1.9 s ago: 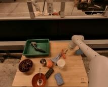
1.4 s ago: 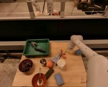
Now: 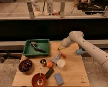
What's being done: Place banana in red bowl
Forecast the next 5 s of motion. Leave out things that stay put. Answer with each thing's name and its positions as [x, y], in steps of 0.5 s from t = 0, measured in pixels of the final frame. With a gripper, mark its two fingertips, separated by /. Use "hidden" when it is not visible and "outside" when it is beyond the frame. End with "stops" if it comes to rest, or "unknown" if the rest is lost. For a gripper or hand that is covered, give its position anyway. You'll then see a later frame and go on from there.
yellow banana: [62, 47] [53, 53] [47, 62] [43, 72] [40, 78] [38, 79] [39, 78] [38, 80] [39, 80] stops
robot's right gripper: [60, 48]/[60, 47] [52, 54]/[52, 53] [47, 62]/[47, 61] [45, 70]/[45, 70] [41, 78]/[40, 76] [43, 80]/[35, 74] [45, 79]/[34, 71] [46, 76]/[36, 67] stops

